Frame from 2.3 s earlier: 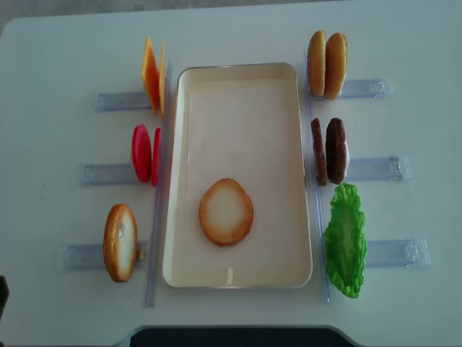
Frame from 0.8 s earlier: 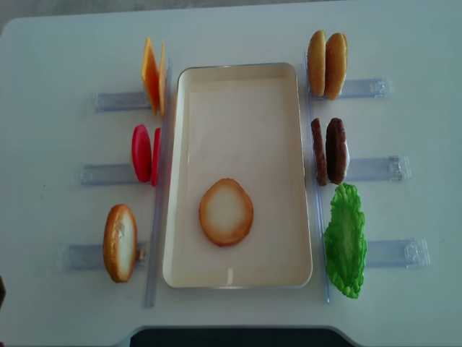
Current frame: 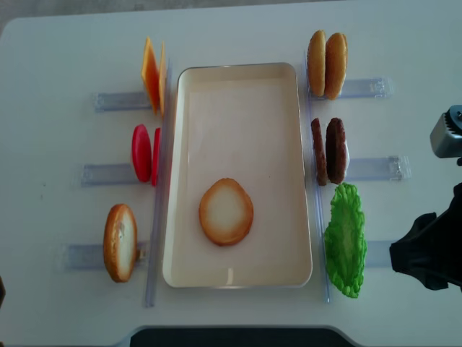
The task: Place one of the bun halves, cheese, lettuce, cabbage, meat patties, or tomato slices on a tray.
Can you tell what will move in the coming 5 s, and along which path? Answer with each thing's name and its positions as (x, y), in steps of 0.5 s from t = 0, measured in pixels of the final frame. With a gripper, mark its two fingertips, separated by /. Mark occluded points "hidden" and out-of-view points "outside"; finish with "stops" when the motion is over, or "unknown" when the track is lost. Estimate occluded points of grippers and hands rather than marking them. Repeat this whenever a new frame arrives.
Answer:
green lettuce leaf: (347, 236) (347, 236) (347, 236) (347, 236) (346, 238) (347, 224) (338, 213) (274, 228) (193, 254) (167, 243) (171, 217)
black robot gripper: (394, 260)/(429, 273) (354, 236)/(387, 248) (338, 222)/(365, 236) (327, 220)/(356, 232) (323, 219)/(343, 226) (324, 199)/(336, 204) (313, 190)/(324, 194) (256, 206)/(267, 210) (194, 227)/(201, 230) (169, 221)/(176, 224) (171, 206)/(177, 209)

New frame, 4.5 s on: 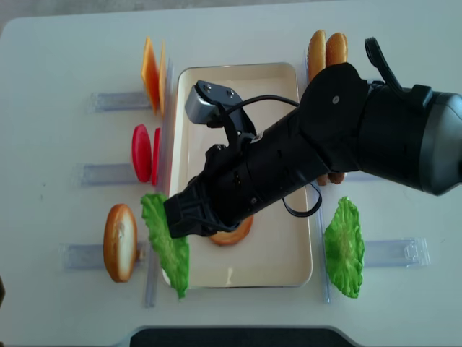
green lettuce leaf: (167, 242) (172, 216) (180, 228) (190, 223) (200, 217) (208, 213) (215, 209) (221, 205) (223, 208) stops
black robot gripper: (169, 220)/(175, 223) (171, 205)/(177, 209) (178, 218)/(183, 220) (187, 215)/(193, 218) (197, 212)/(202, 216) (206, 210)/(211, 214) (213, 211)/(217, 214) (220, 211)/(224, 215) (223, 213)/(235, 212) (244, 209)/(262, 206) (319, 172)/(350, 173)

